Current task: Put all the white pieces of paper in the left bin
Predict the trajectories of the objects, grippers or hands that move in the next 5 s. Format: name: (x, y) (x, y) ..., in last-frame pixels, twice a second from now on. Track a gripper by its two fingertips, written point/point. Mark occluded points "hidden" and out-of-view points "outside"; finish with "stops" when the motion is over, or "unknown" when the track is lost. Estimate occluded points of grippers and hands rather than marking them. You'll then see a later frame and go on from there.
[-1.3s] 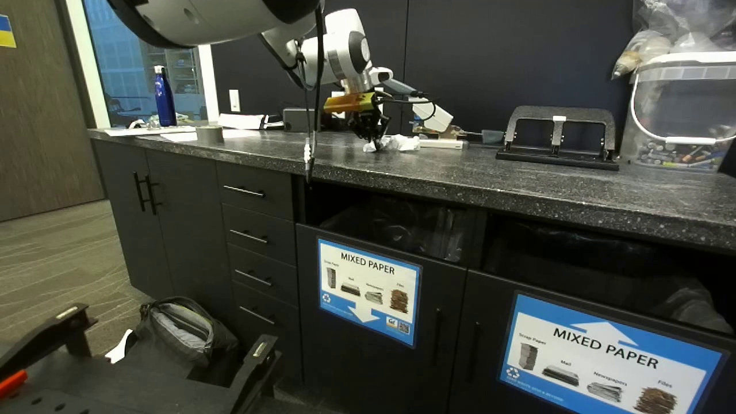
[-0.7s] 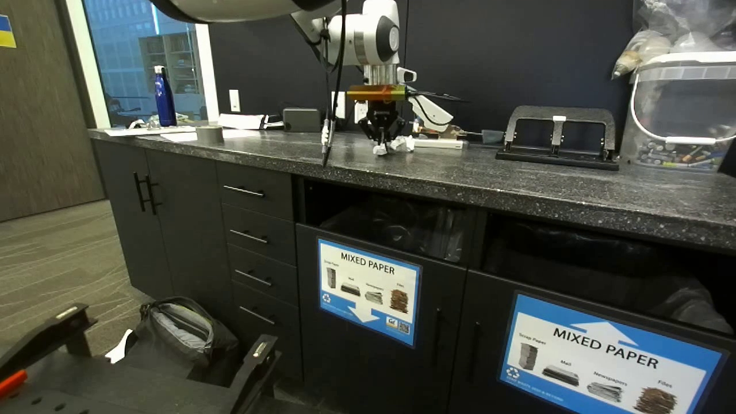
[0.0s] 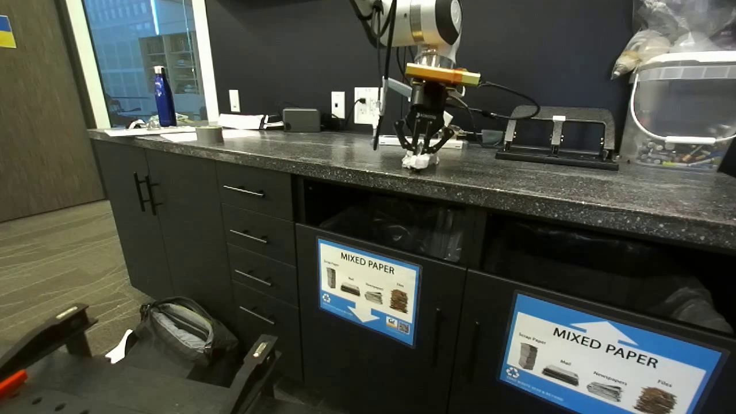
crumpled white paper: (420, 161) (421, 170) (413, 184) (386, 203) (359, 221) (352, 224) (350, 214) (355, 212) (366, 210) hidden hidden
gripper: (421, 171)/(415, 170) (426, 183)/(420, 181) (420, 196)/(414, 196) (400, 209)/(394, 209) (352, 238)/(345, 237) (345, 239)/(339, 239) (335, 226)/(329, 226) (336, 237)/(331, 236) (352, 230)/(347, 230) (364, 229)/(359, 229) (372, 225)/(366, 225)

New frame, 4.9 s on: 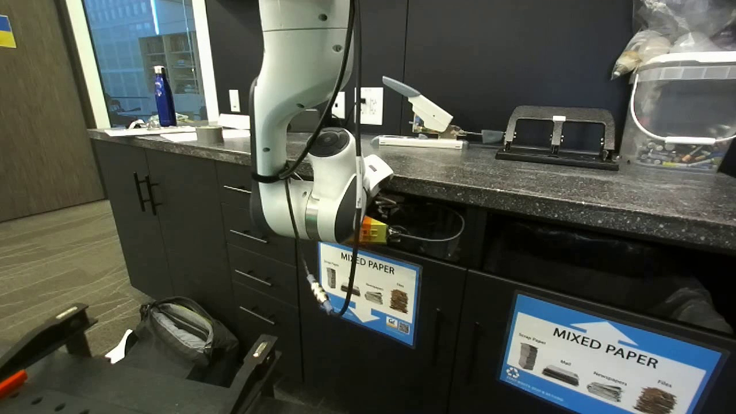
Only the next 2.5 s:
gripper: (369, 226)/(365, 226) (381, 229)/(361, 229) (388, 236)/(353, 237) (384, 219)/(341, 219) (390, 170)/(332, 162) (407, 54)/(335, 43)

